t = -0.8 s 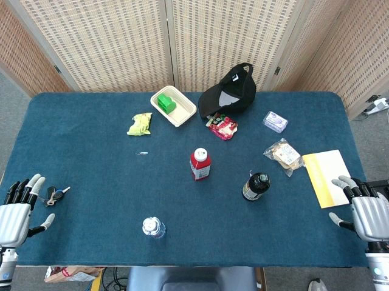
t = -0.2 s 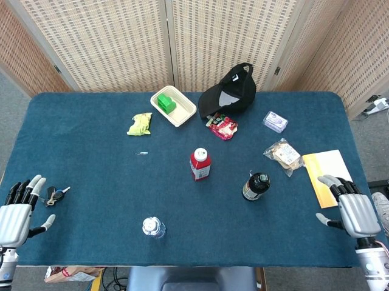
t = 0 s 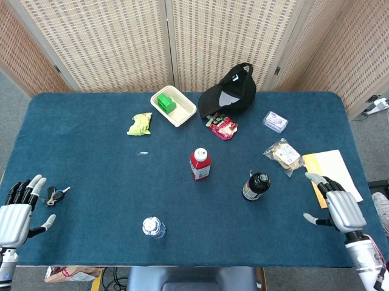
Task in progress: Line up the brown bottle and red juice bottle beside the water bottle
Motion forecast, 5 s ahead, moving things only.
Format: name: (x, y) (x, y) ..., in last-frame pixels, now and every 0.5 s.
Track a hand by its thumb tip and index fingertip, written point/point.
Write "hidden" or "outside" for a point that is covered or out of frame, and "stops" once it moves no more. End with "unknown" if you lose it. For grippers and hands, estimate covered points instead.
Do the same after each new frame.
brown bottle with black cap: (256, 187) (256, 187) (256, 187) (251, 188) (239, 194) (206, 214) (195, 225) stops
right robot hand: (305, 215)/(306, 174) (278, 207)/(281, 164) (254, 203)/(254, 167) (248, 201)/(246, 173) (237, 204)/(231, 183) (205, 225)/(195, 205) (195, 236)/(183, 218) (201, 238)/(184, 209) (218, 215)/(205, 176) (227, 187)/(224, 141) (210, 179)/(208, 138)

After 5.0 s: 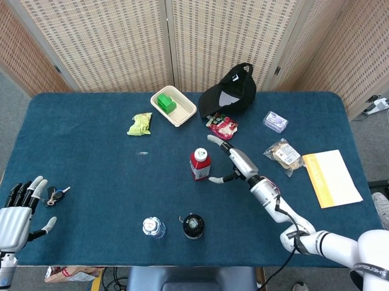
red juice bottle with white cap: (200, 164) (200, 164) (199, 166) (210, 172) (233, 202) (233, 218) stops
right robot hand: (210, 179)/(208, 138) (196, 178)/(196, 145) (191, 177)/(189, 159) (204, 184)/(200, 164) (229, 218)/(220, 196) (230, 233)/(221, 213) (229, 239)/(218, 218) (229, 235)/(213, 207) (231, 238)/(215, 203) (232, 236)/(218, 198) (243, 228)/(229, 188)

